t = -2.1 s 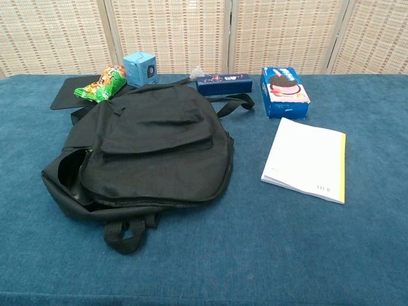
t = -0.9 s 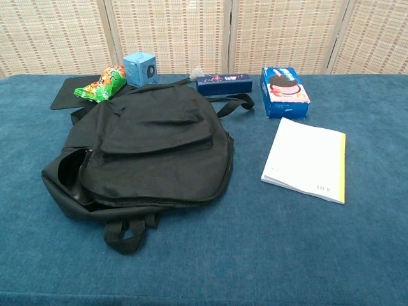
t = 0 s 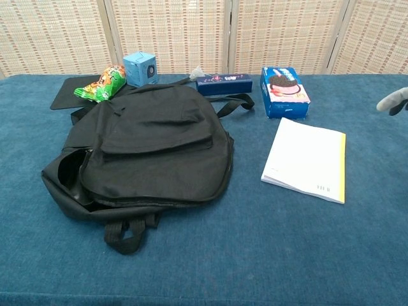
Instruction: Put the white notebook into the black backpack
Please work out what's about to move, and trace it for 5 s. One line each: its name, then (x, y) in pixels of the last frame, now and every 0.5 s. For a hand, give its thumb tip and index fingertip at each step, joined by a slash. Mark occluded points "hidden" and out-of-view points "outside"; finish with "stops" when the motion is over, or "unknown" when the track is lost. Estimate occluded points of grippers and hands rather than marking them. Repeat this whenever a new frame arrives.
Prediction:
white notebook: (307, 159) (307, 159) (307, 159) (306, 159) (300, 155) (292, 149) (280, 135) (272, 128) (277, 124) (290, 113) (323, 73)
right robot hand: (407, 153)/(379, 108) (375, 187)/(335, 142) (349, 195)/(312, 154) (345, 198)/(306, 157) (335, 190)/(300, 155) (321, 177)/(295, 152) (298, 152)/(276, 128) (282, 135)/(270, 125) (286, 134)/(284, 124) (301, 120)/(306, 110) (345, 73)/(353, 59)

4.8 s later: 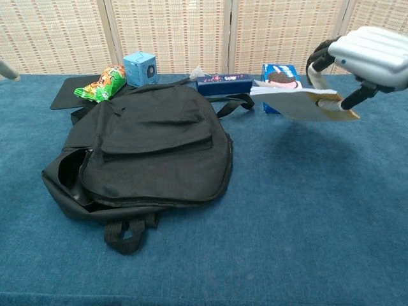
white notebook: (303, 102) (354, 29) (362, 43) (363, 45) (371, 47) (371, 48) (360, 38) (317, 35) (239, 82) (178, 132) (147, 153)
black backpack: (143, 155) (143, 155) (143, 155) (143, 155) (143, 155) (143, 155) (142, 152) (142, 142) (143, 137) stops
left robot hand: (0, 118)/(17, 78) (52, 150)/(98, 110) (73, 189)/(113, 156) (94, 194)/(129, 163) (113, 181)/(141, 152) (121, 160)/(138, 144) (122, 126)/(130, 115) (119, 95)/(126, 82) (118, 85)/(124, 73) (118, 85)/(123, 73) (115, 85)/(120, 73)
right robot hand: (318, 103)/(324, 90) (384, 28)/(397, 11) (395, 39)/(405, 21) (396, 42)/(405, 25) (405, 45)/(407, 27) (405, 46)/(407, 28) (397, 36)/(405, 14) (357, 37)/(372, 8) (280, 84)/(294, 61) (213, 132)/(220, 117) (175, 152)/(178, 140)

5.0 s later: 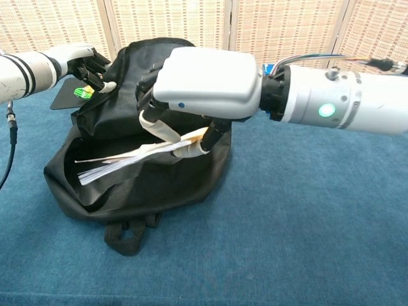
white notebook: (147, 153) (151, 157) (161, 154) (173, 151) (180, 150) (179, 150) (171, 150) (173, 151) (176, 152) stops
black backpack: (143, 136) (141, 134) (138, 131) (138, 131) (138, 131) (138, 131) (138, 131) (138, 131) (138, 133) (140, 139) (142, 152)
left robot hand: (115, 85)/(120, 73) (110, 84)/(115, 73) (102, 83)/(107, 73) (103, 83)/(108, 73) (104, 82)/(108, 72) (103, 80)/(108, 70) (101, 78)/(105, 68) (98, 80)/(103, 69) (99, 85)/(103, 74) (100, 87)/(102, 76) (87, 84)/(92, 72)
right robot hand: (175, 152)/(178, 140) (174, 161)/(175, 151) (189, 155)/(187, 145) (201, 150)/(198, 139) (206, 149)/(196, 137) (205, 150)/(154, 126) (198, 154)/(142, 123) (206, 151)/(138, 110) (227, 151)/(161, 109) (279, 115)/(217, 58) (333, 81)/(282, 9)

